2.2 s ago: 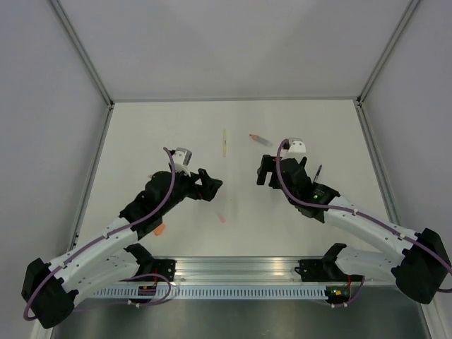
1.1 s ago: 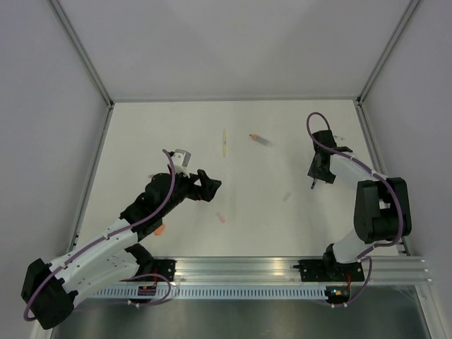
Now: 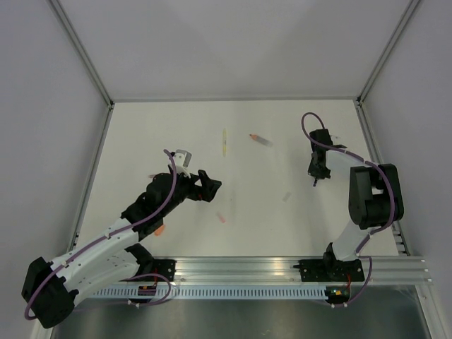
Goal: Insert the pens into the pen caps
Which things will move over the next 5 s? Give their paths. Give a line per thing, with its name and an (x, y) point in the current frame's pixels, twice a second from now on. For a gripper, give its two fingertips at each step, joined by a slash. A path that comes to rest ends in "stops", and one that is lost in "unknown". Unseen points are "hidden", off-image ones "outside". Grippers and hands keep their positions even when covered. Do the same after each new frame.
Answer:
dark purple pen: (318, 174) (300, 171) (274, 166) (266, 162) (266, 162) (266, 163) (267, 166) (266, 173) (265, 176) (265, 177) (260, 174)
robot's left gripper: (200, 176)/(220, 181) (211, 182)/(228, 188) (229, 176)/(239, 184) (243, 181)/(247, 189) (257, 176)/(259, 182) (270, 181)/(271, 184) (271, 184)/(271, 184) (267, 191)/(267, 191) (265, 192)/(266, 195) (266, 189)/(268, 194) (269, 190)/(269, 190)
robot's right gripper: (318, 178)/(318, 178) (302, 167)/(302, 167) (277, 169)/(277, 169) (266, 167)/(266, 167) (265, 168)/(265, 168) (266, 170)/(266, 170) (267, 172)/(267, 171) (266, 165)/(268, 165) (265, 165)/(265, 165) (265, 167)/(265, 167) (263, 170)/(268, 170)

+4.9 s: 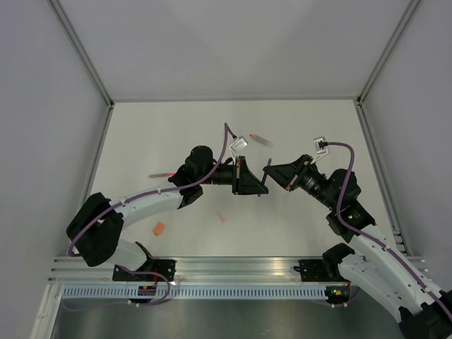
dark purple pen: (265, 177) (247, 165) (212, 167) (197, 167) (186, 164) (186, 165) (191, 167) (189, 168) (184, 168) (178, 168) (175, 167)
robot's left gripper: (268, 190)/(268, 190) (251, 176)/(251, 176) (213, 174)/(213, 174) (202, 173)/(202, 173) (195, 170)/(195, 170) (195, 173)/(195, 173) (198, 174)/(198, 174) (197, 174)/(197, 174) (192, 173)/(192, 173) (185, 172)/(185, 172) (186, 172)/(186, 172)
robot's right gripper: (265, 168)/(265, 168) (274, 177)/(283, 173) (276, 182)/(291, 181) (262, 173)/(276, 170) (254, 163)/(268, 161) (262, 166)/(276, 165) (284, 182)/(299, 184) (274, 183)/(291, 178) (278, 182)/(285, 167) (286, 192)/(287, 177) (291, 203)/(291, 190)

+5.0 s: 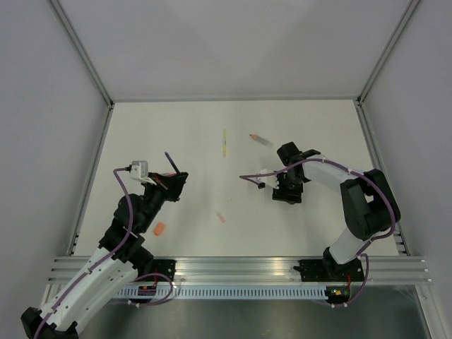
dark purple pen: (175, 167) (176, 167) (177, 167) (177, 167) (188, 170) (205, 175) (209, 176) (210, 177) (212, 177) (219, 181) (223, 184)
clear pen cap: hidden hidden hidden (287, 196) (287, 196) (287, 195) (285, 192) (278, 185) hidden (256, 138) (240, 142)
robot's left gripper: (186, 172)/(186, 172) (187, 172)/(187, 172) (187, 172)/(187, 172) (187, 172)/(187, 172) (191, 173)/(191, 173) (213, 183)/(213, 183) (217, 184)/(217, 184) (217, 185)/(217, 185) (219, 184)/(219, 184) (226, 190)/(226, 190) (230, 194)/(230, 194)
robot's right gripper: (291, 203)/(291, 190) (289, 202)/(288, 188) (285, 198)/(285, 189) (282, 192)/(282, 187) (283, 192)/(284, 186) (283, 191)/(284, 188) (284, 190)/(284, 189) (277, 183)/(278, 182) (273, 159)/(274, 158) (255, 132)/(256, 132) (237, 145)/(238, 144)

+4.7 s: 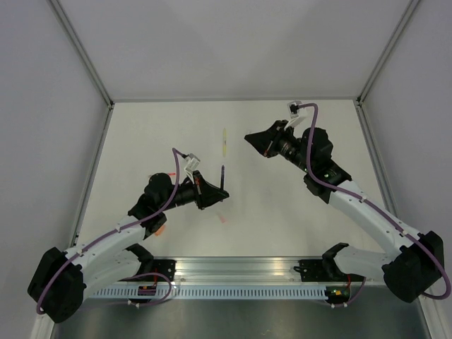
clear pen cap: (247, 138) (234, 147) (225, 155) (225, 158) (225, 161) (224, 165) (225, 165) (224, 163) hidden hidden (223, 168)
robot's right gripper: (247, 136)/(248, 136) (233, 146)/(234, 146) (224, 154)/(225, 154) (225, 156)/(226, 155) (226, 160)/(227, 159) (223, 165)/(224, 165) (226, 173)/(229, 171) (226, 178)/(236, 171) (217, 158)/(229, 151) (214, 157)/(223, 151) (218, 159)/(218, 159)

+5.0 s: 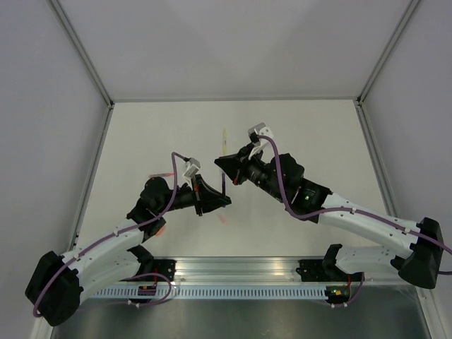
dark purple pen: (224, 189) (222, 190) (223, 190) (222, 189) (218, 187) (217, 179) (213, 169) (215, 171) (223, 187) (226, 194) (224, 194)
clear pen cap: (223, 168) (222, 169) (225, 168) (225, 168) (220, 166) (217, 158) (209, 146) (212, 149) (217, 166) (218, 173) (216, 172)
robot's left gripper: (231, 199)/(231, 199) (228, 198)/(228, 198) (229, 197)/(229, 197) (227, 195)/(227, 195) (221, 194)/(221, 194) (223, 185)/(223, 185) (221, 176)/(221, 176) (218, 176)/(225, 186) (208, 159)/(219, 169) (211, 154)/(222, 160) (216, 162)/(221, 165)
robot's right gripper: (218, 160)/(218, 160) (218, 160)/(218, 160) (222, 161)/(222, 161) (220, 161)/(220, 161) (216, 161)/(216, 161) (212, 156)/(215, 154) (207, 169)/(213, 165) (210, 168)/(210, 168) (220, 187)/(220, 187) (220, 194)/(220, 194) (217, 193)/(217, 193)

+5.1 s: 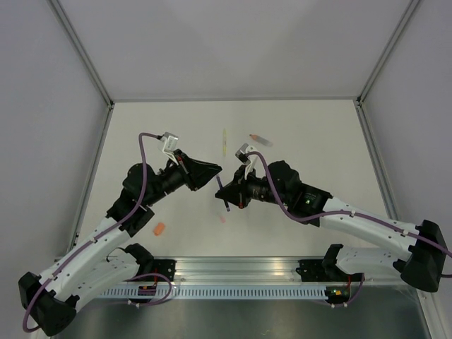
dark purple pen: (223, 194) (223, 195) (222, 185) (226, 183) (236, 184) (239, 186) (243, 183) (244, 183) (248, 187) stops
clear pen cap: (216, 172) (216, 174) (214, 165) (216, 163) (225, 165) (233, 166) (239, 164) (244, 167) (253, 172) stops
robot's left gripper: (218, 165)/(221, 166) (221, 170)/(221, 170) (218, 162)/(218, 162) (219, 159)/(219, 159) (227, 161)/(227, 161) (235, 160)/(235, 160) (243, 168)/(243, 168) (242, 163)/(244, 163) (234, 169)/(243, 167) (222, 176)/(237, 176) (215, 185)/(232, 187)
robot's right gripper: (217, 193)/(217, 193) (217, 193)/(217, 193) (218, 182)/(218, 182) (219, 181)/(219, 181) (229, 179)/(230, 177) (244, 188)/(250, 181) (260, 178)/(270, 175) (260, 179)/(271, 176) (259, 181)/(271, 177) (257, 143)/(271, 141) (259, 140)/(270, 136)

